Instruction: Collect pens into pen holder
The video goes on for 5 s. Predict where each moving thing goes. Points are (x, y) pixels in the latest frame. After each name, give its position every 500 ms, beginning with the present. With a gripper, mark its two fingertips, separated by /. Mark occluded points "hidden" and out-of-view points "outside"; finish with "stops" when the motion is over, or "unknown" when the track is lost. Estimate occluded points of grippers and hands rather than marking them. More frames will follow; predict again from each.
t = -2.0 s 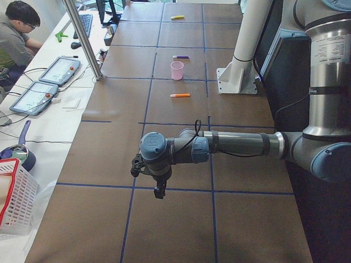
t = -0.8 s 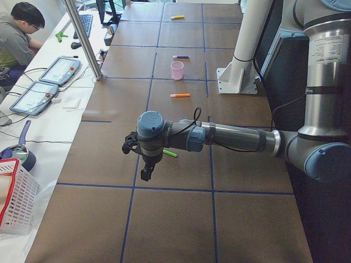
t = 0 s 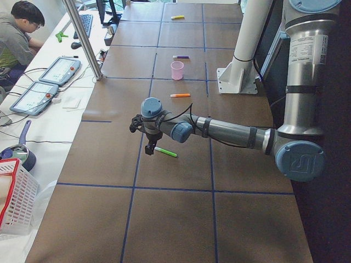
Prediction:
green marker pen: (166, 152) (166, 152) (166, 152) (166, 152) (166, 152) (164, 147) (161, 141) (157, 134) (154, 114) (154, 95) (157, 80)
robot's left gripper: (152, 154)/(159, 139) (157, 150)/(163, 137) (156, 151)/(162, 139) (158, 151)/(162, 141) (160, 155)/(164, 145) (161, 155)/(164, 147) (162, 152)/(163, 149) (156, 140)/(157, 138) (150, 113)/(152, 111) (149, 95)/(150, 93) (152, 79)/(153, 77)

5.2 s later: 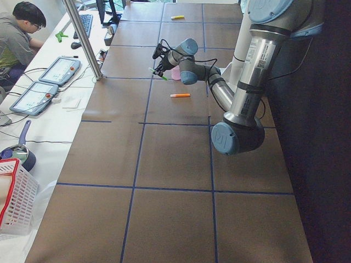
green marker pen: (158, 74) (168, 65) (172, 62) (173, 64) (174, 65) (175, 68) (177, 71) hidden hidden hidden hidden
robot's left gripper: (155, 74)/(155, 72) (167, 64)/(167, 62) (169, 60)/(169, 58) (170, 61)/(170, 59) (171, 62)/(172, 59) (173, 64)/(174, 55) (174, 59)/(176, 49) (176, 69)/(177, 59) (176, 73)/(177, 63) stops
robot's right gripper: outside outside outside outside outside outside outside outside (177, 6)/(176, 2) (175, 13)/(173, 8) (174, 16)/(172, 12)

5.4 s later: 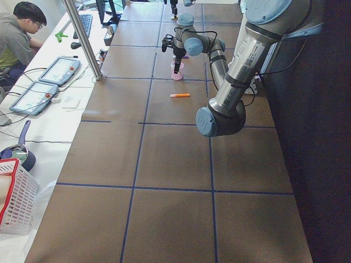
yellow marker pen: (177, 17) (177, 17) (177, 17) (177, 17) (171, 14) (165, 13) (160, 16) hidden hidden hidden hidden
robot's left gripper: (176, 74)/(178, 64) (176, 74)/(178, 64) (176, 74)/(178, 64) (176, 74)/(178, 64) (176, 74)/(178, 64) (176, 75)/(178, 64) (176, 75)/(178, 65) (176, 77)/(178, 67) (176, 82)/(178, 72) stops
robot's right gripper: (174, 17)/(172, 13) (175, 18)/(173, 15) (175, 18)/(174, 16) (174, 17)/(174, 16) (169, 16)/(169, 15) (162, 12)/(162, 12) (155, 17)/(155, 17) (153, 30)/(153, 30) (159, 45)/(159, 44) (169, 54)/(169, 53) (174, 59)/(174, 58)

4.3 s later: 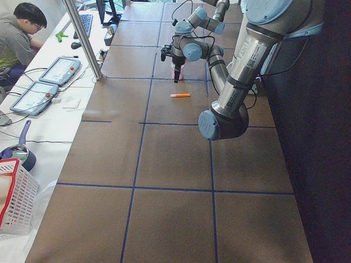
robot's left gripper: (176, 83)/(177, 73) (176, 83)/(177, 73) (176, 83)/(177, 73) (176, 83)/(177, 74) (177, 86)/(177, 77) (176, 92)/(175, 83) (175, 97)/(174, 89) (175, 99)/(175, 93) stops
robot's right gripper: (166, 51)/(166, 51) (173, 57)/(173, 57) (174, 59)/(174, 57) (173, 58)/(173, 54) (169, 55)/(170, 50) (168, 46)/(169, 41) (167, 38)/(167, 32) stops

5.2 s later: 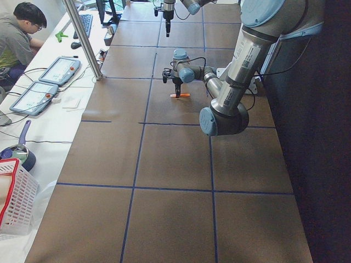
orange marker pen: (180, 95) (180, 95) (180, 95) (179, 95) (177, 86) (173, 73) (171, 62) (172, 62) (174, 61) (176, 64) (177, 67)
robot's left gripper: (178, 97)/(178, 93) (178, 98)/(178, 93) (178, 98)/(178, 94) (178, 97)/(178, 95) (175, 89)/(176, 87) (168, 73)/(169, 71) (168, 60)/(169, 58) (171, 60)/(172, 58) (173, 61)/(174, 59) (174, 62)/(175, 60) (174, 60)/(178, 54)

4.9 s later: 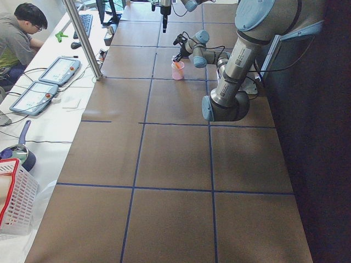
robot's left gripper: (174, 61)/(177, 56) (173, 60)/(179, 52) (171, 65)/(176, 57) (170, 80)/(174, 71) stops
robot's right gripper: (164, 32)/(164, 26) (164, 32)/(164, 27) (164, 33)/(164, 27) (166, 36)/(167, 31) (170, 45)/(171, 39) (173, 52)/(174, 45) (175, 57)/(176, 51) (176, 59)/(177, 53) (177, 58)/(177, 55) stops

